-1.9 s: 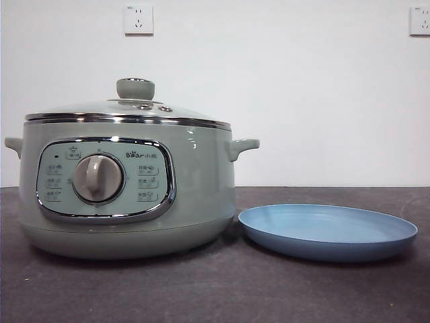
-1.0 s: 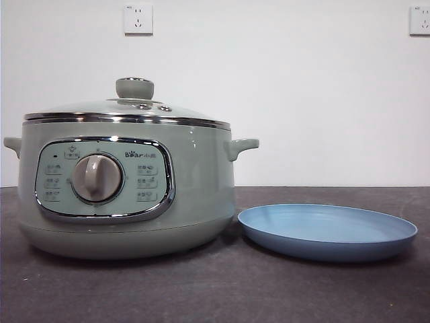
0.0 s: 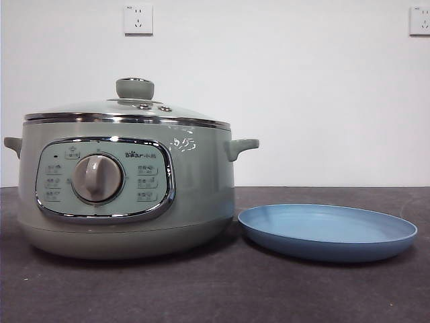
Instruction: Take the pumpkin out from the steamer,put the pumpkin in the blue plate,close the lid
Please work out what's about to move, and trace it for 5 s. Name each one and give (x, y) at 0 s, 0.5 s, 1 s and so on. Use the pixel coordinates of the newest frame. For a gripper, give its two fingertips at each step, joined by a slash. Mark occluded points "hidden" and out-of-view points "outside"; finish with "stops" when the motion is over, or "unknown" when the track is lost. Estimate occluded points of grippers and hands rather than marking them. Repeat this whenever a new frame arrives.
glass lid with knob: (129, 108) (129, 108) (129, 108) (129, 108) (129, 108) (129, 108) (127, 106) (94, 46) (35, 13) (0, 0) (0, 0)
left gripper: outside outside (44, 13)/(71, 0) (93, 27)/(125, 4) (123, 84)/(158, 72) (127, 96)/(157, 92) (127, 95)/(155, 93) (92, 30)/(120, 25) outside outside outside
right gripper: outside outside (396, 0)/(411, 3) (380, 0)/(408, 8) (373, 0)/(409, 11) (373, 0)/(410, 12) (373, 0)/(410, 13) (337, 0)/(383, 24) (237, 9)/(288, 48) (135, 73)/(192, 102) (109, 160)/(165, 163)

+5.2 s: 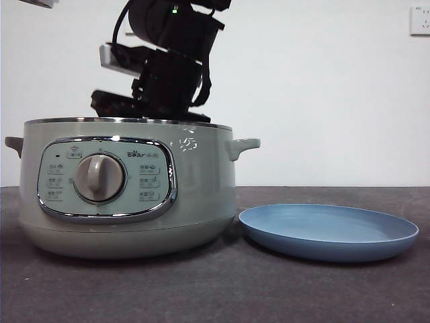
glass lid with knob: (0, 0) hidden (21, 0) (34, 0) (46, 17) (75, 59) (106, 92) (125, 105) (128, 107) stops
orange pumpkin: hidden (301, 38) (358, 129) (329, 200) (333, 215) stops
left gripper: outside outside outside outside outside (76, 46)/(112, 46) (104, 75)/(138, 73) (124, 93)/(155, 92) (128, 96)/(159, 95) (120, 93)/(158, 92) (87, 46)/(114, 41)
right gripper: (114, 180)/(168, 179) (271, 50)/(324, 30) (323, 139)/(384, 128) (295, 208)/(353, 200) (302, 173)/(362, 170) (314, 45)/(377, 59) (341, 5)/(394, 17) (351, 0)/(401, 13) (352, 0)/(401, 14) (352, 0)/(401, 14) (354, 5)/(397, 16)

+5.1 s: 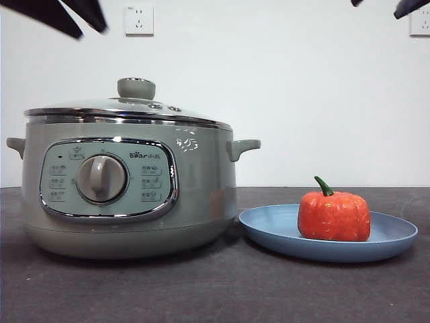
right gripper: (355, 5)/(396, 16) (398, 30)/(400, 34) (399, 32)/(401, 37) (398, 32)/(401, 36) (399, 33)/(401, 37) (400, 35)/(402, 40) (401, 37)/(403, 42) outside outside outside outside

